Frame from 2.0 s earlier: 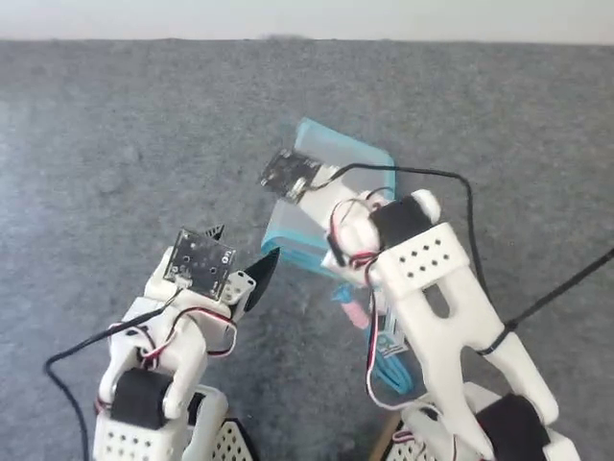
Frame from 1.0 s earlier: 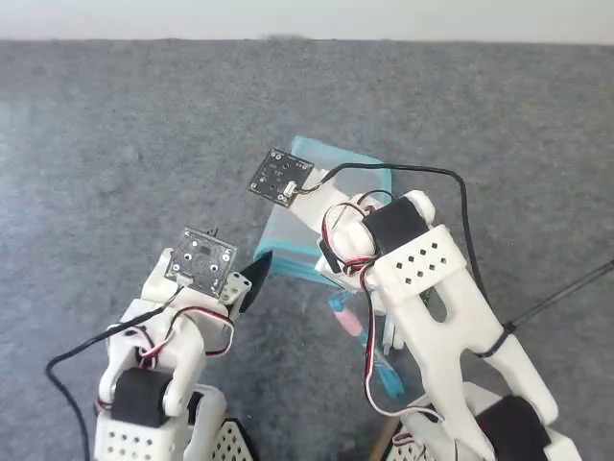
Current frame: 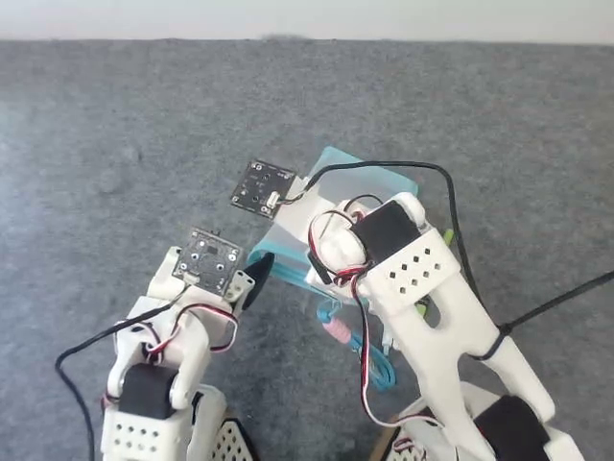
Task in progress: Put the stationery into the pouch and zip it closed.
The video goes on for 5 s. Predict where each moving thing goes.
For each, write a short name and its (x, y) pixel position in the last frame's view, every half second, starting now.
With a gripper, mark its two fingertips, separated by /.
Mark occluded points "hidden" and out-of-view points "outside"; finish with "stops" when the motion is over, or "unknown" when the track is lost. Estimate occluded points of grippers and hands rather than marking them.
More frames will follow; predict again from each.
blue mesh zipper pouch: (336, 226) (345, 229) (366, 211) (366, 211) (366, 211) (366, 207) (366, 203) (366, 198) (366, 191) (366, 196) (363, 218)
left gripper: (219, 230)/(274, 253) (214, 226)/(269, 253) (214, 235)/(268, 257) (172, 228)/(229, 234) (123, 216)/(180, 211) (111, 213)/(169, 206) (110, 213)/(169, 206) (109, 213)/(170, 206) (151, 216)/(212, 220) (186, 217)/(246, 230) (210, 215)/(270, 235)
right gripper: (314, 263)/(321, 257) (318, 272)/(330, 259) (304, 287)/(337, 251) (294, 285)/(326, 250) (274, 301)/(304, 265) (277, 297)/(300, 268) (285, 286)/(301, 267) (294, 275)/(302, 266) (322, 256)/(330, 249) (340, 257)/(348, 250) (345, 288)/(352, 280)

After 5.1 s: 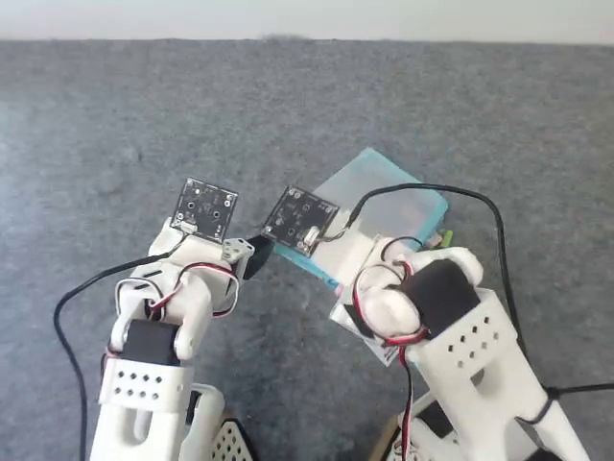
blue mesh zipper pouch: (363, 223) (340, 214) (318, 204) (297, 196) (279, 191) (267, 189) stops
black and green marker: (430, 285) (430, 285) (430, 285) (430, 285) (430, 285) (430, 285) (430, 285) (431, 285) (435, 283) (439, 278) (430, 260)
pink eraser: (420, 227) (420, 227) (420, 227) (420, 227) (420, 227) (420, 227) (418, 227) (416, 227) (414, 226) (410, 223) (400, 217)
left gripper: (215, 215)/(274, 236) (214, 214)/(256, 230) (214, 214)/(238, 223) (212, 213)/(222, 218) (205, 211)/(215, 217) (201, 211)/(210, 217) (199, 214)/(208, 220) stops
right gripper: (345, 294)/(353, 286) (344, 294)/(354, 284) (342, 293)/(354, 281) (342, 290)/(362, 272) (351, 274)/(395, 234) (369, 266)/(424, 222) (398, 272)/(447, 248) (418, 276)/(458, 267) (426, 278)/(450, 274) (432, 275)/(445, 274) (424, 258)/(436, 253)

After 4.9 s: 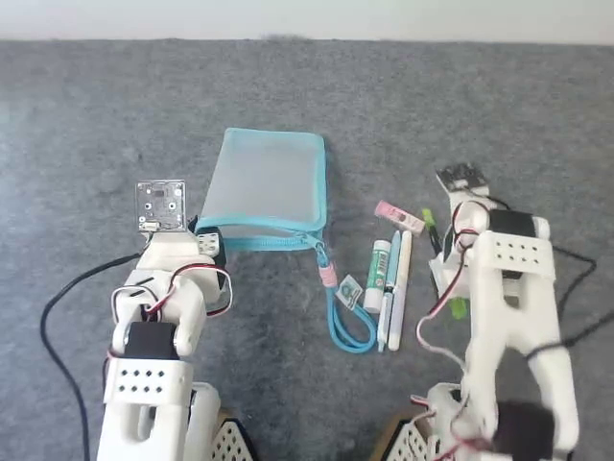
black and green marker: (443, 264) (375, 244) (336, 262) (313, 279) (280, 241) (272, 219) (266, 169) (270, 170) stops
cream pen: (400, 291) (400, 293) (400, 293) (400, 293) (400, 293) hidden (400, 293) (400, 293) (400, 293) (400, 294) (394, 272)
right gripper: (436, 258)/(448, 255) (378, 257)/(390, 249) (342, 275)/(352, 264) (324, 292)/(332, 282) (288, 252)/(297, 241) (285, 231)/(301, 215) (325, 211)/(361, 192) (389, 249)/(423, 240) (393, 275)/(422, 268) (393, 286)/(410, 283) (389, 272)/(403, 267)

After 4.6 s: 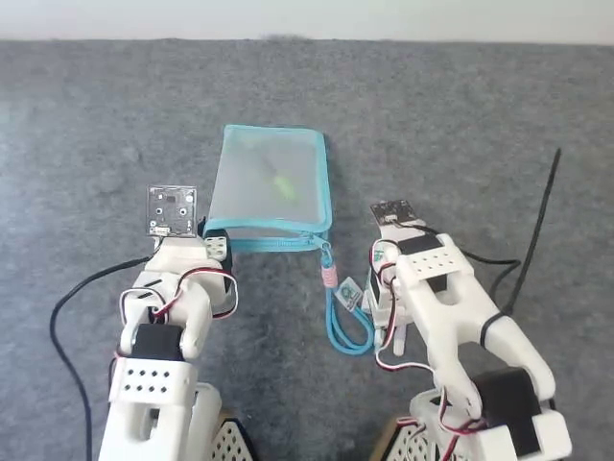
blue mesh zipper pouch: (271, 188) (271, 188) (271, 188) (271, 188) (271, 188) (269, 187) (263, 181) stops
black and green marker: (272, 171) (272, 171) (272, 171) (272, 171) (272, 171) (272, 171) hidden hidden (260, 159) stops
cream pen: (400, 295) (392, 266) (384, 238) (322, 260) (302, 255) (283, 243) (277, 211) hidden (249, 176) stops
right gripper: (393, 288)/(408, 285) (388, 268)/(401, 263) (382, 248)/(395, 241) (327, 274)/(337, 263) (307, 269)/(316, 258) (287, 256)/(297, 245) (269, 218)/(280, 205) (264, 215)/(285, 196) (331, 212)/(362, 195) (377, 263)/(405, 252) (370, 286)/(395, 273)

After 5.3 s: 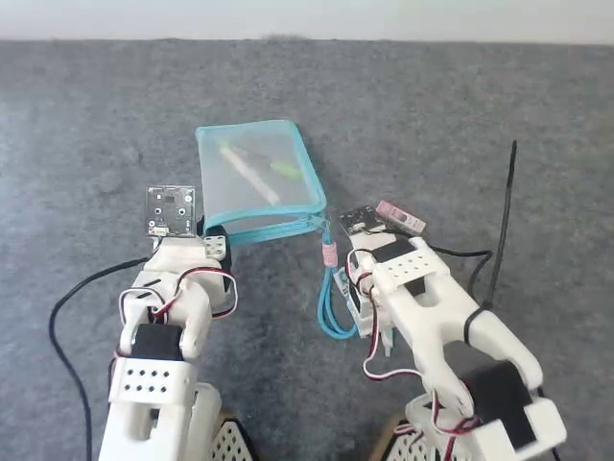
light blue pen: (388, 295) (389, 295) (355, 273) (325, 257) (313, 258) (313, 260) (321, 280) (302, 256) (269, 212) (259, 198) (259, 198)
right gripper: (370, 288)/(394, 276) (381, 287)/(394, 283) (351, 275)/(363, 268) (323, 265)/(334, 256) (309, 264)/(319, 253) (311, 267)/(321, 256) (315, 285)/(324, 274) (296, 261)/(306, 250) (259, 228)/(275, 212) (256, 206)/(280, 185) (291, 215)/(320, 195)

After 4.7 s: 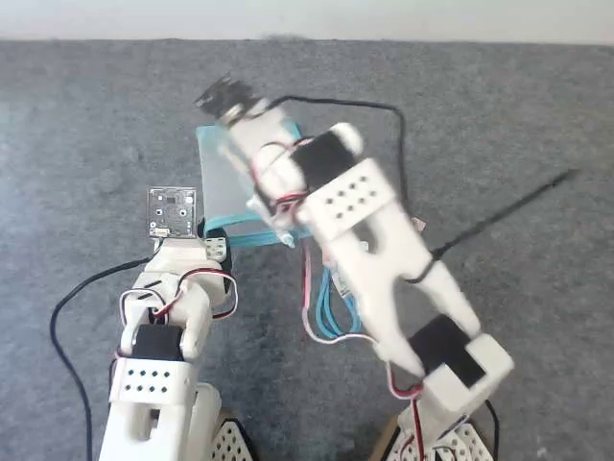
green and white glue stick: (366, 279) (366, 279) (366, 279) hidden hidden hidden (357, 268) (333, 282) (309, 261) (287, 236) hidden
right gripper: (264, 197)/(291, 175) (310, 228)/(339, 209) (355, 259)/(388, 243) (359, 274)/(391, 257) (354, 282)/(384, 266) (356, 281)/(377, 270) (350, 274)/(369, 263) (325, 287)/(340, 272) (298, 265)/(312, 249) (273, 239)/(288, 224) (250, 228)/(267, 209)

